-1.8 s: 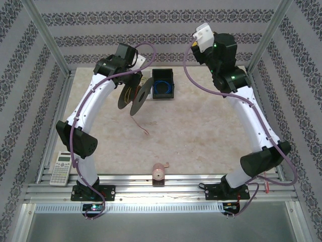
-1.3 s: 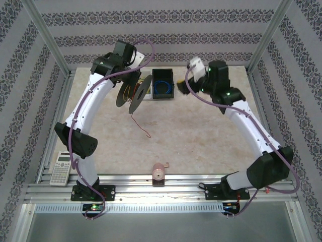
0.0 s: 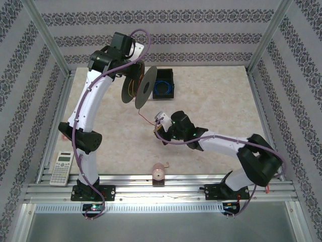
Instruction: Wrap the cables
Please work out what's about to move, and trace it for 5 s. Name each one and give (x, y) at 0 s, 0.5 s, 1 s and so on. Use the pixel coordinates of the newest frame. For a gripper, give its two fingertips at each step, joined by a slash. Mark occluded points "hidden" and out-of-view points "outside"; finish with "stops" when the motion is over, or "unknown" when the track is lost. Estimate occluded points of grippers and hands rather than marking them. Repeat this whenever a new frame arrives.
dark grey cable spool: (139, 85) (143, 94) (145, 94) (147, 88) (153, 87) (155, 80) (153, 78) (150, 90) (151, 99) (153, 100) (154, 101)
red cable: (141, 101) (149, 92) (152, 83) (150, 79) (152, 79) (150, 72) (147, 70) (150, 84) (153, 94) (154, 96) (156, 99)
robot's left gripper: (135, 70)/(136, 70) (141, 83)/(142, 84) (145, 81)/(145, 81) (144, 73)/(144, 73) (146, 70)/(147, 70) (148, 61)/(148, 62) (147, 60)/(147, 60) (145, 79)/(146, 79) (153, 86)/(153, 86) (155, 88)/(156, 88) (156, 88)/(157, 89)
robot's right gripper: (154, 132)/(154, 132) (157, 93)/(157, 93) (170, 70)/(170, 70) (168, 84)/(168, 83) (170, 95)/(170, 94) (169, 98)/(170, 96) (180, 95)/(185, 90) (177, 85)/(185, 77) (164, 90)/(169, 84) (159, 92)/(165, 87) (158, 93)/(162, 89)

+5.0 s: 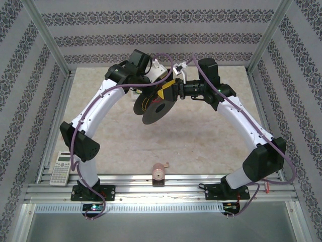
robot's right gripper: (158, 93)/(162, 89) (159, 94)/(162, 89) (159, 96)/(163, 91) (159, 95)/(164, 90) (159, 94)/(164, 90) (158, 99)/(162, 94) (160, 104)/(162, 102) (160, 102)/(163, 99) (160, 96)/(163, 94) (158, 96)/(162, 93) (155, 93)/(158, 91)

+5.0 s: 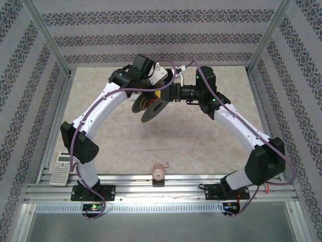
dark grey cable spool: (151, 100) (151, 98) (152, 96) (154, 96) (157, 96) (162, 98) (161, 92) (158, 82) (155, 70) (152, 62) (160, 92)
red cable: (152, 99) (152, 98) (154, 97) (157, 95) (161, 91) (166, 90) (162, 85) (156, 76) (151, 66) (147, 58) (159, 87)
robot's left gripper: (154, 88)/(155, 89) (154, 86)/(155, 87) (156, 84)/(157, 84) (157, 82)/(157, 83) (160, 84)/(160, 84) (160, 88)/(160, 88) (155, 77)/(155, 77) (152, 68)/(153, 68) (151, 66)/(151, 66) (138, 53)/(139, 53) (157, 77)/(158, 77)
robot's right gripper: (155, 93)/(158, 91) (155, 90)/(156, 90) (158, 89)/(160, 89) (161, 91)/(161, 91) (180, 78)/(180, 78) (191, 74)/(191, 74) (189, 90)/(189, 90) (183, 96)/(183, 96) (182, 104)/(183, 104) (167, 112)/(167, 112) (173, 79)/(183, 70)

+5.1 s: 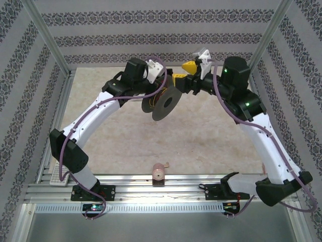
red cable: (162, 94) (158, 94) (158, 95) (160, 95) (165, 95) (165, 91) (162, 84) (163, 95) stops
robot's left gripper: (159, 83)/(159, 84) (157, 84)/(158, 84) (158, 85)/(159, 86) (159, 87)/(160, 88) (162, 87)/(162, 88) (162, 86)/(163, 86) (157, 79)/(158, 79) (159, 89)/(160, 90) (161, 90)/(161, 91) stops
robot's right gripper: (173, 76)/(182, 68) (169, 88)/(176, 84) (173, 87)/(179, 84) (179, 87)/(181, 86) (191, 86)/(191, 86) (195, 95)/(196, 95) (194, 100)/(196, 100) (191, 79)/(200, 76) (180, 90)/(187, 89) (181, 91)/(187, 89) (181, 89)/(184, 89)

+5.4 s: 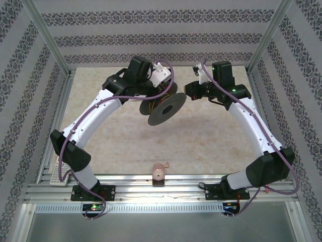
dark grey cable spool: (163, 103) (165, 101) (167, 97) (168, 90) (164, 88) (161, 83) (158, 78) (157, 79) (157, 79) (158, 78) (160, 79)
red cable: (164, 96) (165, 93) (166, 89) (165, 83) (160, 82) (156, 79) (152, 76) (152, 76) (152, 77) (153, 76) (155, 77)
robot's left gripper: (163, 89)/(163, 90) (165, 89)/(165, 90) (162, 82)/(162, 82) (160, 77)/(160, 77) (150, 75)/(151, 75) (143, 72)/(144, 72) (140, 72)/(141, 71) (140, 72)/(140, 72) (141, 74)/(142, 74) stops
robot's right gripper: (184, 89)/(185, 89) (189, 96)/(189, 96) (185, 98)/(185, 98) (180, 99)/(180, 99) (176, 98)/(176, 98) (171, 97)/(171, 97) (164, 97)/(165, 97) stops

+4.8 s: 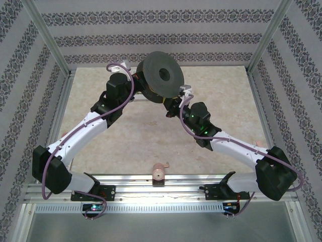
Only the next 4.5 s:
dark grey cable spool: (160, 77) (157, 79) (148, 77) (163, 89) (165, 105) (166, 111) (162, 130) stops
red cable: (154, 76) (152, 77) (143, 74) (161, 88) (165, 103) (167, 109) (162, 128) stops
robot's left gripper: (143, 73)/(143, 73) (143, 75)/(143, 74) (125, 71)/(126, 71) (151, 85)/(151, 85) (153, 94)/(153, 94) (111, 84)/(127, 83) (93, 99)/(112, 97) (90, 101)/(109, 99) (86, 126)/(104, 123) (92, 116)/(109, 115)
robot's right gripper: (163, 97)/(163, 96) (164, 101)/(165, 101) (167, 110)/(180, 100) (177, 107)/(185, 108) (172, 103)/(172, 103) (178, 108)/(178, 108) (168, 124)/(168, 124) (180, 111)/(188, 118) (207, 111)/(225, 110) (208, 111)/(225, 111)

